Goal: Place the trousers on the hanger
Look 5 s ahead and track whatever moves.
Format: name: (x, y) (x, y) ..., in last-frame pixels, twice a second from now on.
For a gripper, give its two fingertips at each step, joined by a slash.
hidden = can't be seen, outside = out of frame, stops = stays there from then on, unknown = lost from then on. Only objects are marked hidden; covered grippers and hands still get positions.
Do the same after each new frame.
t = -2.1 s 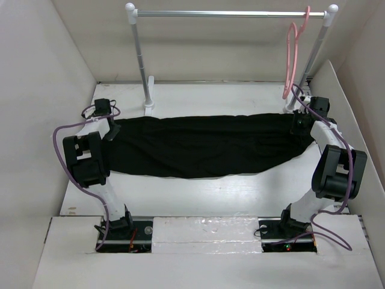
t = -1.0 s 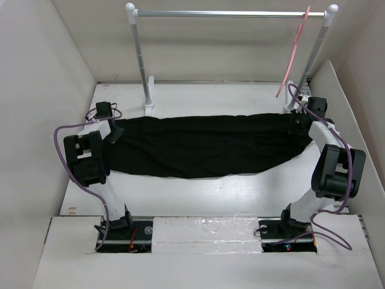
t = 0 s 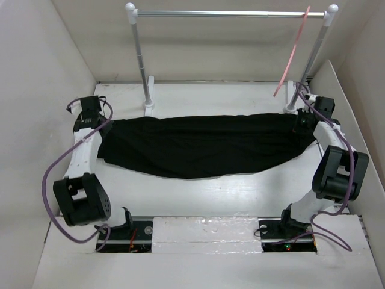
black trousers: (203, 144) (203, 141) (204, 137) (205, 133) (207, 134) (207, 134) (206, 134) (205, 135) (205, 144) (207, 161) (205, 162)
robot's left gripper: (105, 130)/(106, 128) (97, 125)/(98, 123) (93, 120)/(94, 119) (102, 117)/(103, 115) (95, 131)/(104, 117) (116, 161)/(122, 147) (118, 153)/(118, 152) (112, 154)/(113, 152) (107, 160)/(108, 159) (99, 168)/(102, 164) (120, 143)/(126, 137)
robot's right gripper: (292, 129)/(292, 129) (301, 118)/(301, 118) (311, 115)/(311, 115) (305, 108)/(305, 108) (298, 104)/(301, 105) (255, 123)/(268, 122) (277, 141)/(293, 145) (284, 135)/(291, 140) (294, 156)/(294, 156) (290, 168)/(306, 179) (303, 168)/(319, 180)

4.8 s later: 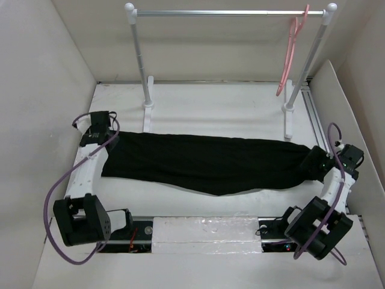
black trousers: (207, 162) (204, 162) (213, 161) (232, 158) (230, 159) (204, 161) (183, 164) stops
robot's left gripper: (107, 148)/(111, 143) (129, 154)/(135, 149) (131, 156)/(136, 151) (154, 165)/(160, 162) (178, 170)/(184, 168) (136, 115)/(143, 111) (114, 113)/(121, 107) (139, 149)/(149, 146) (153, 157)/(165, 157) (140, 152)/(142, 151) (129, 149)/(136, 148)
robot's right gripper: (300, 165)/(316, 177) (299, 169)/(314, 182) (305, 167)/(305, 167) (338, 130)/(338, 130) (293, 124)/(294, 124) (212, 126)/(212, 126) (134, 153)/(148, 145) (192, 143)/(192, 143) (211, 164)/(221, 156) (230, 176)/(232, 174) (236, 190)/(237, 189)

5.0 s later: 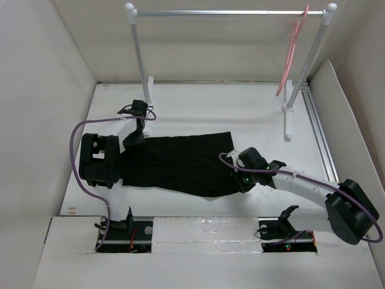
black trousers: (183, 164) (179, 160) stops
pink hanger: (291, 52) (290, 52) (290, 51) (291, 52) (290, 50) (289, 43) (288, 35) (278, 47) (263, 76) (254, 100) (253, 106)
robot's left gripper: (128, 148)/(136, 146) (113, 126)/(130, 123) (114, 133)/(131, 129) (161, 122)/(163, 122) (197, 136)/(199, 136) (196, 142)/(199, 142) (195, 133)/(209, 134) (213, 111)/(231, 110) (232, 104)/(250, 103) (234, 107)/(250, 103) (230, 99)/(242, 94)
robot's right gripper: (236, 190)/(237, 188) (231, 181)/(242, 171) (229, 134)/(242, 121) (270, 81)/(278, 77) (284, 69)/(301, 68) (274, 76)/(278, 76) (277, 70)/(278, 70) (272, 86)/(273, 86) (259, 119)/(260, 119) (254, 139)/(255, 139) (253, 144)/(255, 144)

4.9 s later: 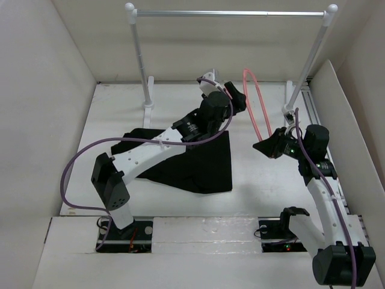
black trousers: (177, 158) (177, 158) (177, 158) (177, 158) (177, 158) (185, 157) (210, 154) (213, 154) stops
pink hanger: (253, 106) (252, 109) (239, 140) (233, 154) (231, 156) (226, 156) (213, 156) (209, 155) (207, 154) (205, 152) (204, 148)
robot's left gripper: (231, 100)/(244, 95) (237, 101)/(239, 100) (224, 124)/(226, 124) (220, 141)/(221, 140) (215, 144)/(217, 143) (211, 144)/(213, 143) (196, 145)/(197, 144) (195, 141)/(197, 140) (193, 141)/(195, 140) (192, 140)/(194, 140) (199, 133)/(201, 133)
robot's right gripper: (253, 144)/(255, 144) (253, 146)/(254, 145) (251, 156)/(260, 151) (237, 162)/(238, 162) (227, 164)/(233, 162) (230, 160)/(230, 160) (260, 146)/(260, 146) (259, 152)/(259, 152) (260, 153)/(260, 153) (262, 154)/(262, 154) (258, 153)/(262, 153)

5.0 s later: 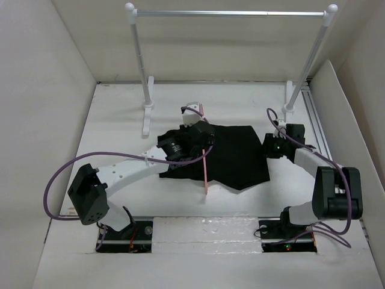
black trousers: (215, 154) (225, 133) (229, 126) (226, 132) (222, 124) (232, 98) (264, 85) (278, 81) (278, 83) stops
pink hanger: (204, 148) (216, 119) (224, 108) (224, 113) (223, 103) (237, 71) (271, 53) (286, 47) (289, 50) stops
robot's left gripper: (199, 132)/(202, 132) (208, 118)/(211, 117) (217, 92)/(219, 92) (218, 97)/(220, 96) (213, 92)/(224, 89) (189, 78)/(218, 72) (175, 122)/(200, 117) (170, 130)/(194, 124) (170, 133)/(194, 126) (175, 129)/(200, 124) (185, 133)/(209, 130)
robot's right gripper: (257, 153)/(262, 153) (248, 137)/(262, 132) (214, 132)/(225, 120) (211, 142)/(219, 137) (215, 131)/(216, 131) (226, 94)/(227, 95) (259, 66)/(260, 67) (275, 61)/(276, 63) (280, 61)/(282, 68) (294, 65)/(310, 69) (272, 133)/(295, 126)

